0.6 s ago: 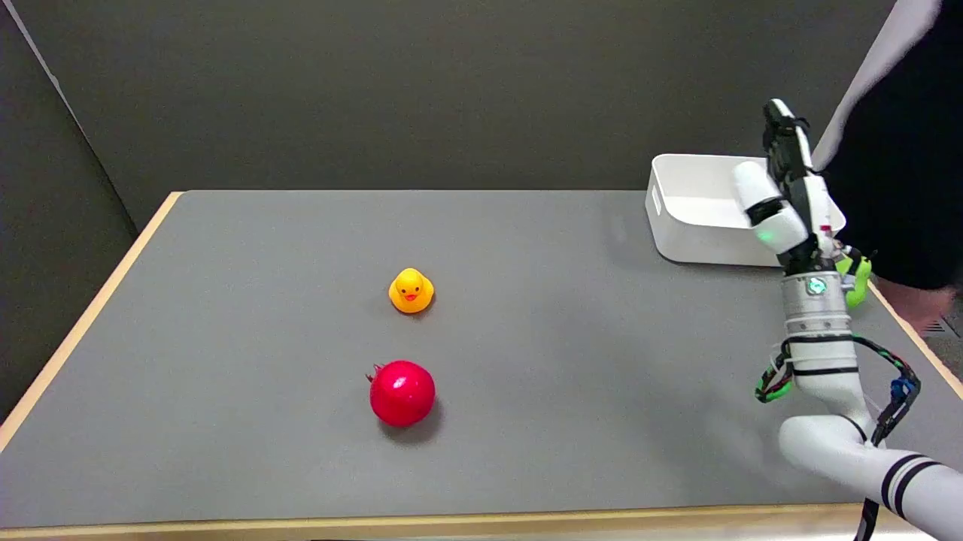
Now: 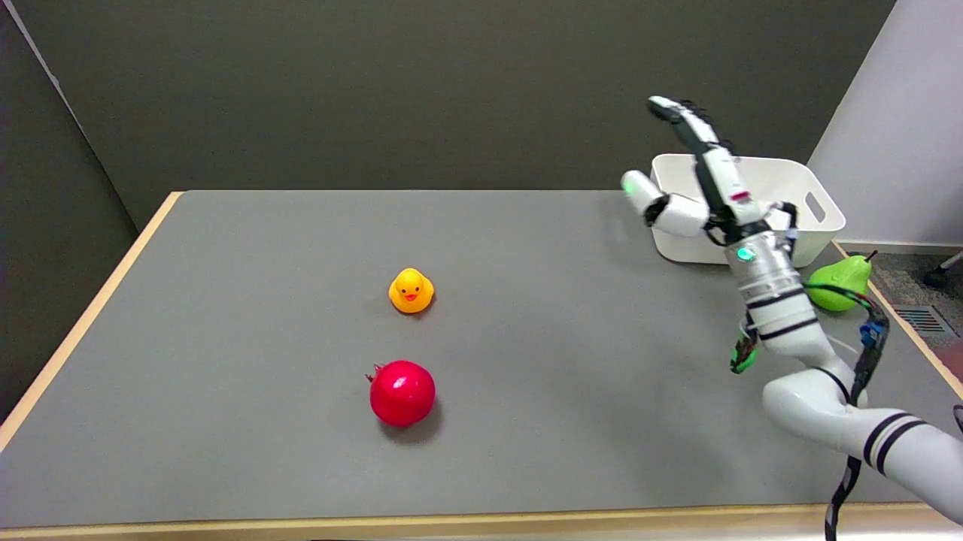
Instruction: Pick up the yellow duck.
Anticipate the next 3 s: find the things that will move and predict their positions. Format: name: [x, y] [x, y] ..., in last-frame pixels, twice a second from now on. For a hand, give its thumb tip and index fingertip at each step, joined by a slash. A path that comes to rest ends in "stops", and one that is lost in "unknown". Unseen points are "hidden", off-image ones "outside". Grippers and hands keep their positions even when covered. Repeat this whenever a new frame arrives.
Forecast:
white robot hand: [629, 179]/[652, 102] [515, 215]/[518, 129] [438, 259]/[432, 178] [401, 285]/[392, 211] [396, 299]/[388, 235] [405, 313]/[396, 263] [412, 322]/[403, 281]

